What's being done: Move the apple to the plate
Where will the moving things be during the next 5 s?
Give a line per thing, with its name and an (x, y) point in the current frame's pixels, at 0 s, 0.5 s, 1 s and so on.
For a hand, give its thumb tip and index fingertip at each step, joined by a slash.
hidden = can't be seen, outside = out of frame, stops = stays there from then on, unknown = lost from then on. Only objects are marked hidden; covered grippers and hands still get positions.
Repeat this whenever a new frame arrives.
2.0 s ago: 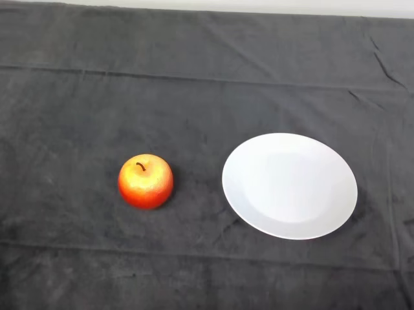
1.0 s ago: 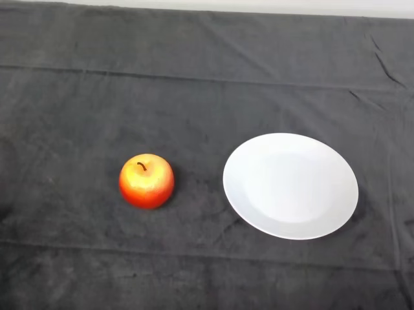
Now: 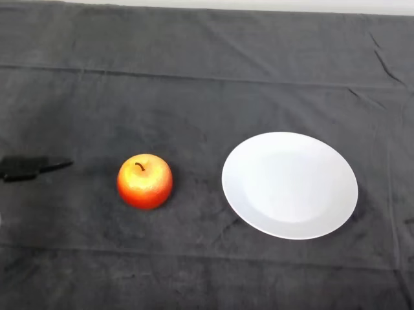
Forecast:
red and yellow apple: (146, 181) (146, 181) (146, 181) (147, 181) (159, 179) (162, 165) (164, 137) (205, 138) (238, 150) (264, 152) (270, 166)
black robot hand: (72, 163)/(0, 39) (133, 165)/(47, 23) (171, 205)/(123, 64) (180, 223)/(160, 130) (188, 209)/(189, 150) (192, 196)/(192, 137) (190, 168)/(196, 107) (229, 170)/(237, 111) (259, 185)/(274, 127) (283, 189)/(302, 129) (289, 203)/(310, 143)

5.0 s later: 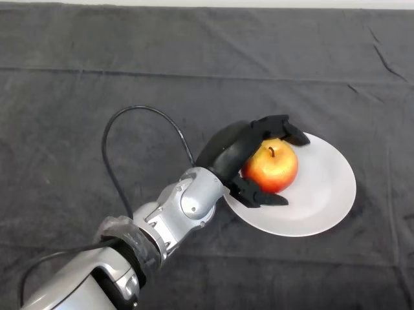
red and yellow apple: (270, 166) (268, 170) (266, 174) (261, 169) stops
black robot hand: (289, 203)/(310, 143) (280, 221)/(293, 90) (264, 185)/(267, 43) (248, 141)/(223, 0) (172, 128)/(103, 0) (85, 114)/(0, 0) (5, 125)/(0, 0) outside outside outside outside

